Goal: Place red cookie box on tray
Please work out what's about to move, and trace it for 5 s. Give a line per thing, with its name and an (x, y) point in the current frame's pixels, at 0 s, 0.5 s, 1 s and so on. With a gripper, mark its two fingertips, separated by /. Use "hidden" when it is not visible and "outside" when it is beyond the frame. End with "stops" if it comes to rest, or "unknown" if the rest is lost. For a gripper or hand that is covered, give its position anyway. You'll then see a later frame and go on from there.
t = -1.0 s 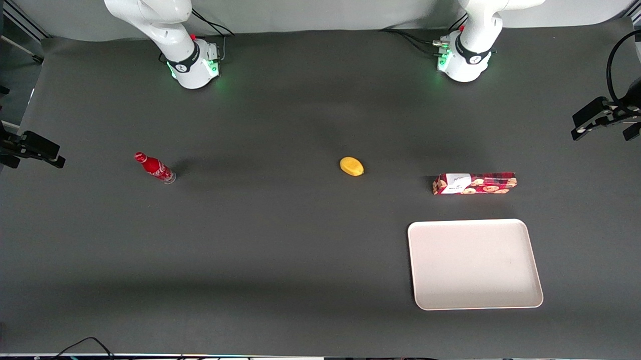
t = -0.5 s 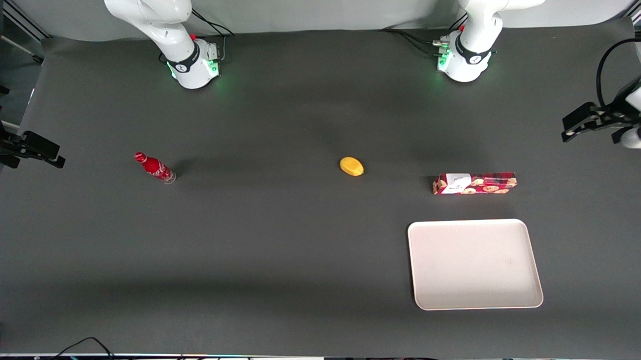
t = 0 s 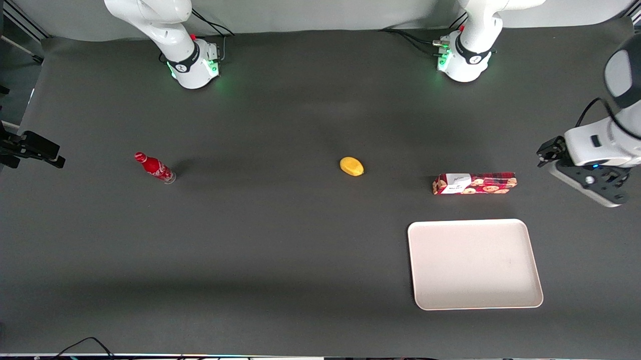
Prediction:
red cookie box: (475, 183) (475, 183) (475, 183) (475, 183) (475, 183) (474, 183) (473, 183) (474, 180) (494, 186) (527, 201) (545, 224)
gripper: (541, 165)/(576, 187) (515, 162)/(533, 190) (489, 167)/(502, 194) (476, 166)/(486, 192) (468, 169)/(478, 193) (464, 170)/(474, 192) (466, 180)/(468, 184) (467, 180)/(468, 181) (485, 186)/(487, 188) (517, 195)/(520, 196) (564, 238)/(567, 238)

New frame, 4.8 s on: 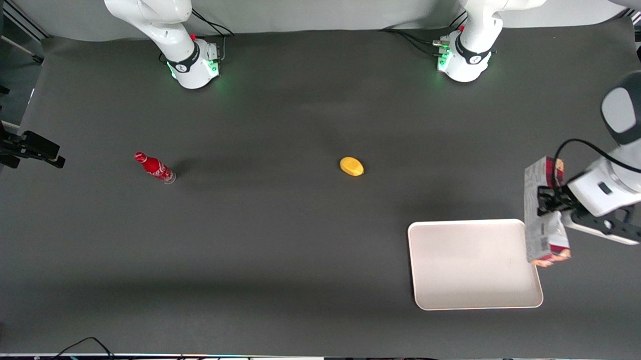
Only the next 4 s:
red cookie box: (546, 211) (544, 240) (541, 266) (530, 263) stops
gripper: (540, 214)/(543, 215) (564, 261)/(567, 261) (532, 267)/(534, 267) (525, 265)/(527, 265) (524, 266)/(527, 266) (529, 270)/(553, 269) (541, 259)/(573, 257) (563, 207)/(600, 204) (562, 154)/(606, 151)

